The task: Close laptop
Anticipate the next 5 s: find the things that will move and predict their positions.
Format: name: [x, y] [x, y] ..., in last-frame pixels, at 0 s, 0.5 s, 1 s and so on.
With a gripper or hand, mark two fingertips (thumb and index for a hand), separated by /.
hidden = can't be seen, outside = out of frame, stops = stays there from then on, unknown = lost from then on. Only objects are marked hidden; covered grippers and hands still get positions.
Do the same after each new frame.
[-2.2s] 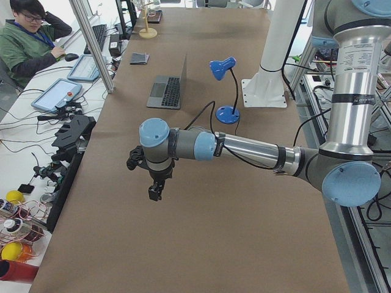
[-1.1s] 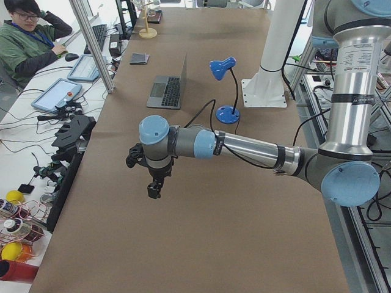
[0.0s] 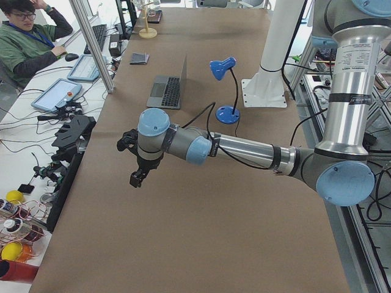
hand on the left: [34, 5]/[29, 1] outside outside outside [33, 6]/[29, 2] [35, 8]/[31, 4] [37, 10]/[33, 6] [39, 12]/[36, 8] [37, 11]/[33, 6] [34, 9]/[30, 5] [33, 9]/[29, 4]
robot's left gripper: [139, 185]/[154, 168] [135, 180]/[151, 164] [144, 157]/[157, 140] [166, 131]/[174, 115] [183, 105]/[184, 102] [192, 87]/[192, 87] [194, 80]/[194, 80] [190, 81]/[190, 81] [187, 83]/[187, 83] [184, 81]/[184, 81] [176, 79]/[176, 79]
robot's right gripper: [201, 8]/[198, 2] [201, 8]/[198, 3] [199, 10]/[197, 7] [200, 21]/[200, 21] [203, 27]/[203, 27] [204, 40]/[204, 40] [202, 50]/[202, 50] [198, 56]/[198, 56] [193, 57]/[193, 57] [187, 56]/[187, 56] [179, 58]/[179, 58]

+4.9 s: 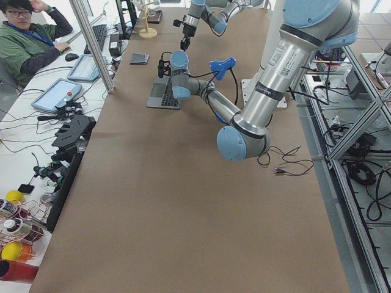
robot's left gripper: [178, 79]/[178, 79] [168, 81]/[168, 81] [157, 87]/[157, 87] [152, 92]/[152, 92] [152, 99]/[152, 99] [153, 95]/[153, 95] [152, 94]/[153, 93] [144, 120]/[150, 108] [140, 164]/[152, 147] [163, 205]/[173, 184] [168, 213]/[177, 192]
robot's right gripper: [181, 57]/[181, 57] [174, 60]/[174, 60] [172, 63]/[172, 63] [169, 67]/[169, 67] [166, 73]/[166, 73] [165, 69]/[165, 69] [168, 48]/[168, 47] [177, 24]/[179, 20] [193, 4]/outside [204, 2]/outside [206, 4]/outside

